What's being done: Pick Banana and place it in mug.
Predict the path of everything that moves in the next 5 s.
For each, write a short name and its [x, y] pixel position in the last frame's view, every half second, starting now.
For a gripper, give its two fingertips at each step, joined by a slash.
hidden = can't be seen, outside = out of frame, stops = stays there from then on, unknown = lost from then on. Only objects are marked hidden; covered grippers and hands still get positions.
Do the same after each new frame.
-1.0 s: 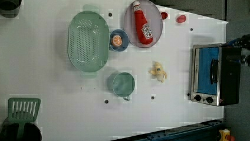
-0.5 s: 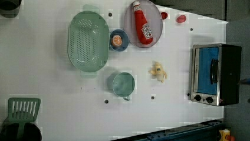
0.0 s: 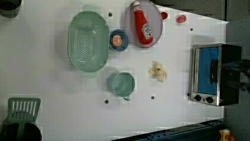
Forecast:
yellow plush peeled banana: [159, 72] [159, 72] [159, 72] [159, 72] [158, 72] [164, 67] [184, 72] [222, 69] [210, 72] [165, 80] [141, 83]
black two-finger gripper: [221, 66]/[227, 83] [177, 71]/[189, 78] [165, 76]/[177, 79] [154, 76]/[165, 78] [153, 77]/[159, 78] [160, 72]/[165, 73] [180, 78]/[185, 78] [215, 77]/[221, 78] [203, 80]/[209, 81] [159, 89]/[166, 89] [136, 91]/[142, 90]

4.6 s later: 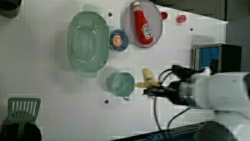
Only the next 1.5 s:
yellow plush peeled banana: [149, 83] [139, 82] [129, 82] [120, 84]
black two-finger gripper: [143, 92]/[150, 92] [133, 90]/[139, 90] [125, 87]/[130, 87] [122, 82]/[129, 83]

